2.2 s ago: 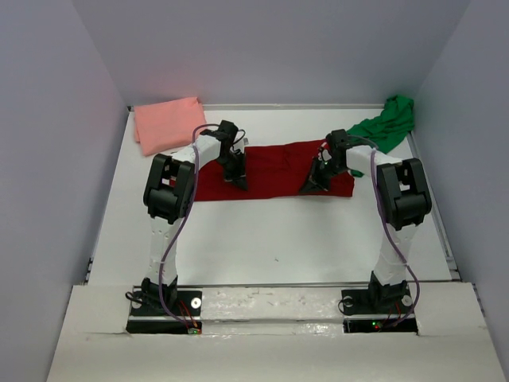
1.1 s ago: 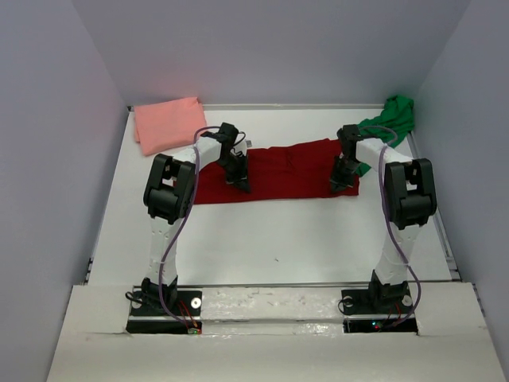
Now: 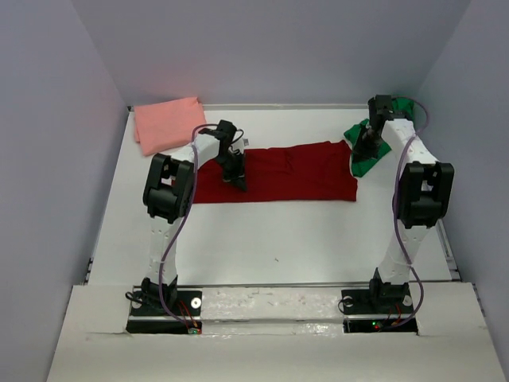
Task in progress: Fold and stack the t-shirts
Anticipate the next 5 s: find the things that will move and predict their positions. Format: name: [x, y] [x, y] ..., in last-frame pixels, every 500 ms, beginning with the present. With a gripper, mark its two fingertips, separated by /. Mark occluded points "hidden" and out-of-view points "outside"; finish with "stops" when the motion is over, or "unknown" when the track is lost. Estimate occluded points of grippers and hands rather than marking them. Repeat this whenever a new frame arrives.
dark red t-shirt: [265, 174] [265, 174] [265, 174] [265, 174] [265, 173] [263, 171] [264, 180] [263, 201] [266, 218] stops
robot's left gripper: [246, 190]/[246, 190] [236, 143]/[237, 143] [208, 171]/[208, 171] [207, 174]/[207, 174] [204, 177]/[204, 177] [205, 180]/[205, 180] [227, 209]/[227, 209] [240, 247]/[240, 247] [267, 272]/[267, 272] [272, 275]/[272, 275] [274, 207]/[276, 206]
robot's right gripper: [355, 162]/[355, 162] [336, 158]/[336, 158] [332, 172]/[332, 172] [331, 184]/[331, 184] [334, 186]/[334, 186] [334, 173]/[334, 173] [328, 157]/[328, 157] [314, 147]/[314, 147] [288, 146]/[288, 146] [284, 145]/[284, 145] [280, 130]/[281, 130]

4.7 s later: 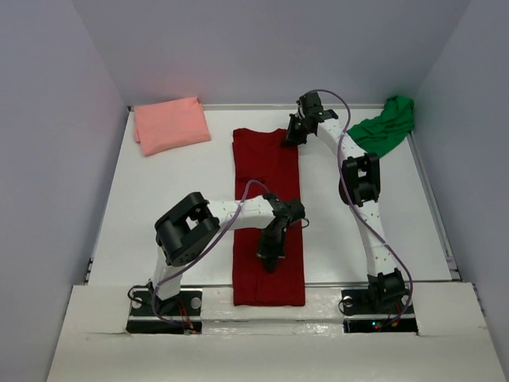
robot's left gripper: [271, 270]/[271, 270] [269, 170]/[271, 170] [199, 180]/[222, 176] [207, 219]/[230, 219] [208, 249]/[229, 247] [227, 267]/[250, 265] [234, 194]/[234, 194] [238, 177]/[238, 177] [244, 183]/[244, 183] [248, 192]/[248, 192] [250, 192]/[250, 192]
robot's right gripper: [283, 144]/[283, 144] [278, 104]/[285, 107] [290, 119]/[305, 122] [307, 228]/[324, 236] [319, 266]/[336, 274] [320, 268]/[336, 274] [298, 210]/[298, 210] [283, 196]/[283, 196] [284, 196]/[284, 196] [288, 198]/[288, 198] [288, 193]/[288, 193]

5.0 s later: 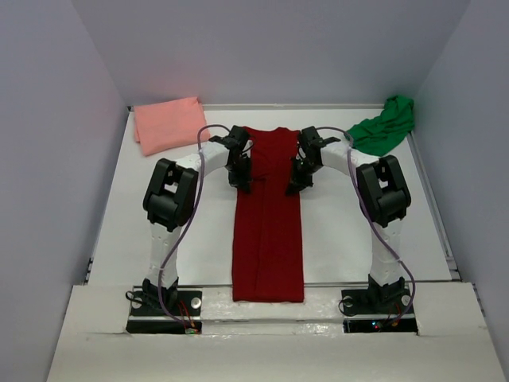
dark red t-shirt: [269, 216] [273, 206] [270, 189] [266, 185] [267, 183] [266, 184] [271, 182] stops
robot's left gripper: [250, 192]/[250, 192] [255, 181]/[255, 181] [248, 164]/[248, 164] [248, 161]/[248, 161] [246, 165]/[246, 165] [245, 166]/[245, 166] [235, 130]/[246, 129] [220, 210]/[232, 207] [232, 249]/[244, 247] stops
robot's right gripper: [288, 193]/[288, 193] [293, 180]/[293, 180] [297, 167]/[297, 167] [297, 166]/[297, 166] [299, 160]/[299, 160] [295, 157]/[299, 159] [296, 146]/[309, 151] [309, 221]/[323, 228] [296, 261]/[310, 267] [285, 256]/[297, 261] [292, 256]/[292, 256]

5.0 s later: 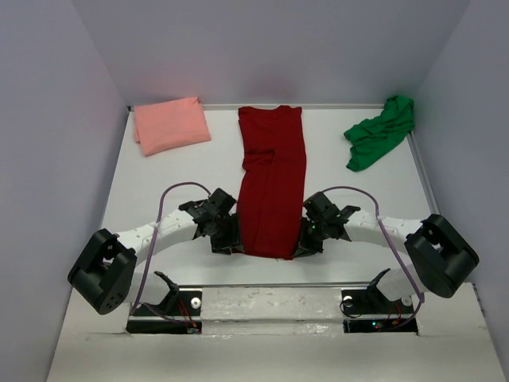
dark red t-shirt: [271, 182] [271, 182] [272, 185] [273, 189] [275, 191] [275, 188] [274, 184] [274, 176] [273, 170] [273, 167] [273, 165]
robot's left gripper: [231, 252]/[244, 249] [230, 253]/[244, 250] [244, 248]/[244, 248] [247, 255]/[247, 255] [262, 266]/[262, 266] [266, 254]/[266, 254] [255, 250]/[255, 250] [254, 228]/[254, 228] [251, 211]/[251, 211] [250, 192]/[250, 192] [248, 184]/[248, 184]
robot's right gripper: [292, 256]/[292, 256] [292, 255]/[292, 255] [291, 254]/[291, 254] [298, 260]/[298, 260] [306, 266]/[306, 266] [304, 253]/[304, 253] [304, 244]/[304, 244] [304, 233]/[304, 233] [305, 211]/[305, 211] [304, 193]/[304, 193] [305, 183]/[305, 183]

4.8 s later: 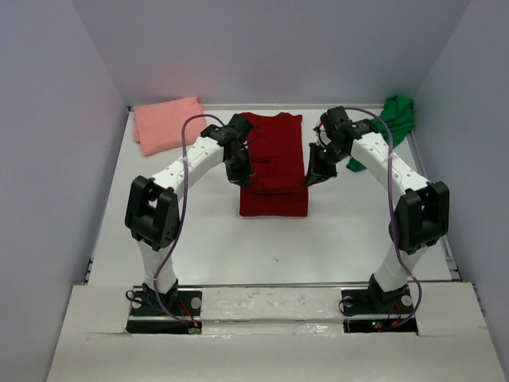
robot's left gripper: [249, 186]/[249, 186] [247, 182]/[247, 182] [249, 180]/[249, 180] [251, 170]/[251, 170] [248, 171]/[248, 171] [247, 172]/[247, 172] [248, 173]/[248, 173] [242, 169]/[251, 167] [235, 142]/[252, 137] [249, 173]/[249, 173] [254, 178]/[254, 178]
robot's right gripper: [306, 185]/[306, 185] [302, 181]/[302, 181] [302, 178]/[302, 178] [304, 171]/[304, 171] [304, 167]/[304, 167] [302, 169]/[302, 169] [301, 169]/[301, 169] [295, 163]/[306, 166] [295, 158]/[306, 162] [295, 177]/[295, 177] [276, 188]/[276, 188]

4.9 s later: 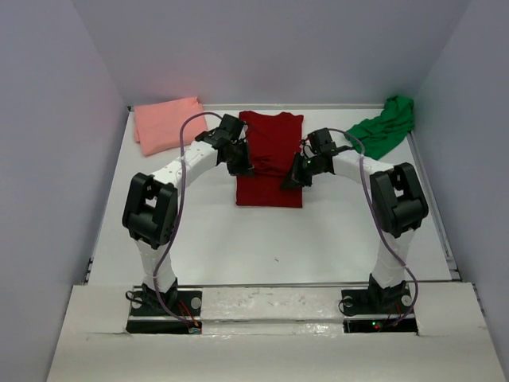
robot's left gripper: [254, 175]/[254, 175] [257, 187]/[257, 187] [258, 193]/[258, 193] [258, 193]/[258, 193] [258, 193]/[258, 193] [256, 195]/[256, 195] [256, 190]/[256, 190] [232, 166]/[252, 162] [218, 201]/[238, 195] [220, 205]/[240, 200] [221, 204]/[241, 199]
robot's right gripper: [280, 188]/[280, 188] [270, 185]/[270, 185] [264, 183]/[264, 183] [264, 183]/[264, 183] [260, 167]/[260, 167] [269, 120]/[269, 120] [277, 131]/[301, 132] [294, 191]/[313, 200] [304, 206]/[318, 218] [301, 204]/[312, 214] [296, 198]/[307, 207]

